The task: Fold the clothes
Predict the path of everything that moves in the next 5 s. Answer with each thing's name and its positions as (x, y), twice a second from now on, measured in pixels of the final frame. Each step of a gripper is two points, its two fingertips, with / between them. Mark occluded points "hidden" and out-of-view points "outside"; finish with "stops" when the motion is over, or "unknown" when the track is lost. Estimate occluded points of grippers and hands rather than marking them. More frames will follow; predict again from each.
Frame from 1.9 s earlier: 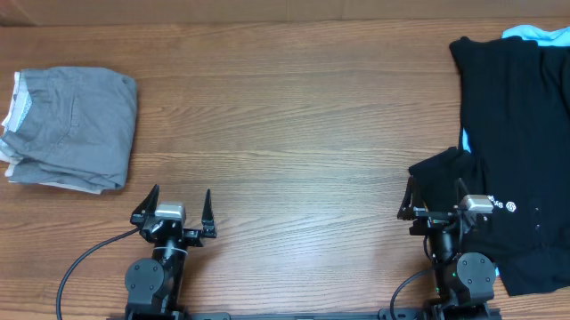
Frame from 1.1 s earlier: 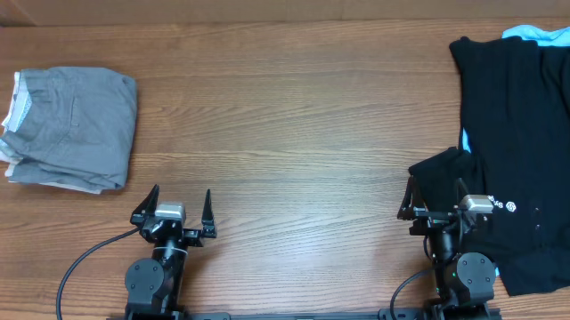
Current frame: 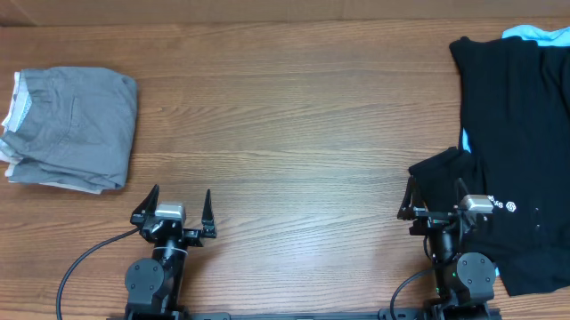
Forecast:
black T-shirt with white logo: (518, 160) (518, 160) (518, 160) (518, 160) (518, 160) (518, 160) (506, 151) (495, 148) (490, 148) stops
light blue T-shirt: (527, 147) (527, 147) (527, 147) (527, 147) (527, 147) (527, 147) (516, 142) (505, 139) stops
robot's right gripper: (412, 179)/(456, 181) (412, 179)/(456, 181) (409, 183)/(453, 186) (415, 175)/(462, 183) (407, 169)/(451, 179) (427, 190)/(427, 190) (425, 137)/(426, 137) (392, 137)/(392, 137) (383, 138)/(403, 140) (378, 167)/(396, 168) (384, 164)/(399, 165)

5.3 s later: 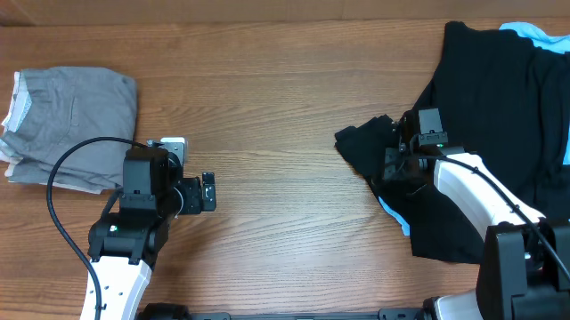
black T-shirt with white logo: (485, 149) (485, 145) (406, 143) (343, 142) (343, 142) (339, 136) (289, 105) (260, 92) stops
light blue T-shirt: (503, 139) (503, 139) (497, 139) (492, 140) (492, 140) (492, 140) (492, 140) (492, 140) (507, 145) (529, 157) (534, 172)
plain black garment: hidden hidden hidden (463, 162) (463, 162) (463, 162) (463, 162) (463, 162) (481, 167) (505, 178) (508, 196)
robot's left gripper: (163, 181)/(210, 180) (164, 181)/(210, 180) (163, 180)/(210, 179) (173, 178)/(218, 177) (210, 198)/(244, 182) (241, 158)/(241, 158) (147, 82)/(182, 62) (231, 137)/(268, 127) (238, 172)/(274, 161) (223, 184)/(260, 172) (248, 163)/(281, 148)
robot's right gripper: (392, 167)/(392, 168) (399, 136)/(399, 136) (261, 128)/(263, 126) (296, 112)/(325, 106) (435, 118)/(474, 136) (449, 127)/(489, 147) (439, 126)/(465, 136) (401, 151)/(410, 154) (410, 172)/(424, 178) (514, 217)/(527, 241) (489, 156)/(504, 179)

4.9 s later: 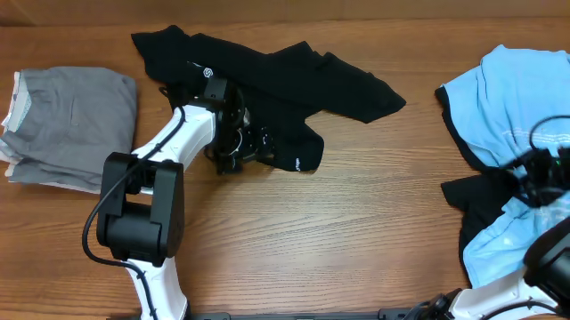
black T-shirt with white logo: (260, 92) (260, 92) (260, 92) (260, 92) (260, 95) (258, 116) (249, 141) (247, 147) stops
robot's left gripper: (243, 169)/(277, 154) (265, 155)/(279, 147) (237, 204)/(238, 204) (252, 162)/(279, 146) (264, 151)/(271, 146) (229, 216)/(230, 216) (182, 239)/(182, 239) (180, 233)/(181, 233) stops
robot's right gripper: (501, 169)/(514, 193) (447, 143)/(468, 161) (441, 145)/(463, 162) (432, 144)/(456, 160) (432, 144)/(456, 160) (429, 147)/(456, 164) (384, 139)/(411, 148) (366, 148)/(388, 154) (366, 151)/(386, 158) (372, 151)/(395, 159) (359, 152)/(380, 160)

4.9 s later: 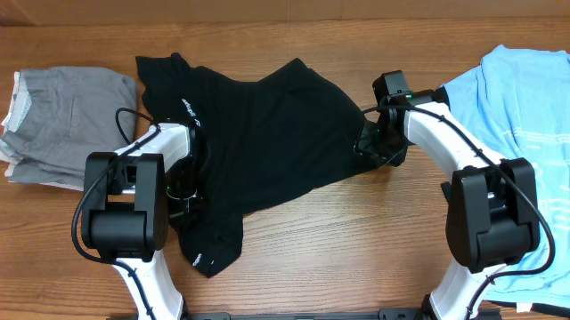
black T-shirt with white logo: (247, 147) (247, 147) (247, 147) (247, 147) (247, 147) (247, 147) (247, 147) (247, 147) (248, 138) (253, 136) (258, 141)
robot's left gripper: (181, 233)/(181, 233) (181, 233)/(181, 233) (181, 233)/(182, 233) (181, 233)/(182, 233) (181, 233)/(182, 233) (181, 233)/(182, 233) (181, 233)/(182, 233) (181, 233)/(181, 233) (179, 184)/(179, 184) (177, 183)/(178, 183) (189, 192)/(189, 192)
robot's right gripper: (359, 152)/(380, 160) (360, 155)/(379, 162) (362, 160)/(377, 166) (364, 155)/(374, 159) (364, 157)/(375, 161) (365, 156)/(373, 159) (366, 159)/(372, 161) (370, 163)/(370, 163) (401, 121)/(401, 121) (412, 166)/(412, 166) (398, 189)/(402, 191)

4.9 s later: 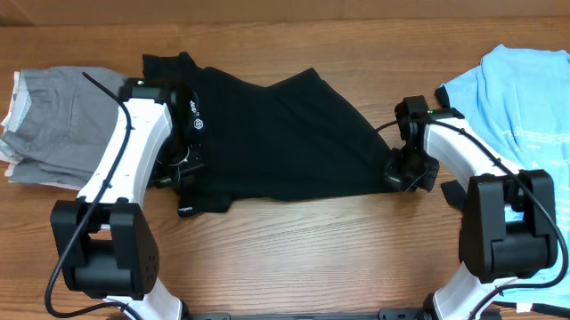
black T-shirt with white logo: (258, 140) (259, 141) (260, 142) (261, 142) (261, 142) (261, 142) (259, 139) (271, 118) (284, 110) (293, 81) (299, 31)
robot's left gripper: (184, 189)/(184, 189) (199, 199)/(199, 199) (199, 198)/(199, 198) (199, 198)/(199, 197) (199, 197)/(199, 197) (199, 198)/(199, 198) (191, 185)/(191, 185) (154, 111)/(154, 111) (121, 63)/(121, 63) (129, 50)/(129, 50) outside
robot's right gripper: (401, 189)/(401, 189) (391, 189)/(397, 192) (380, 183)/(390, 188) (383, 178)/(393, 184) (383, 176)/(394, 183) (390, 181)/(390, 181) (405, 155)/(405, 155) (438, 97)/(438, 97) (491, 52)/(491, 52) (479, 57)/(479, 57) outside

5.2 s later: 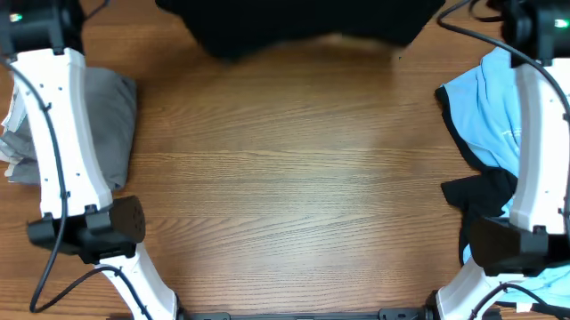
black T-shirt with white logo: (301, 11) (294, 69) (316, 125) (317, 134) (319, 137) (319, 137) (319, 137) (316, 137) stops
robot's left gripper: outside (206, 95)/(206, 94) (237, 212)/(237, 212) (216, 213)/(216, 213) (187, 177)/(208, 167) (181, 156)/(203, 143) (211, 144)/(213, 142) (193, 126)/(194, 126) (182, 166)/(199, 162) (178, 161)/(200, 151) (183, 147)/(210, 134)
robot's right gripper: outside (452, 101)/(452, 101) (447, 189)/(447, 189) (457, 196)/(457, 196) (456, 193)/(456, 193) stops

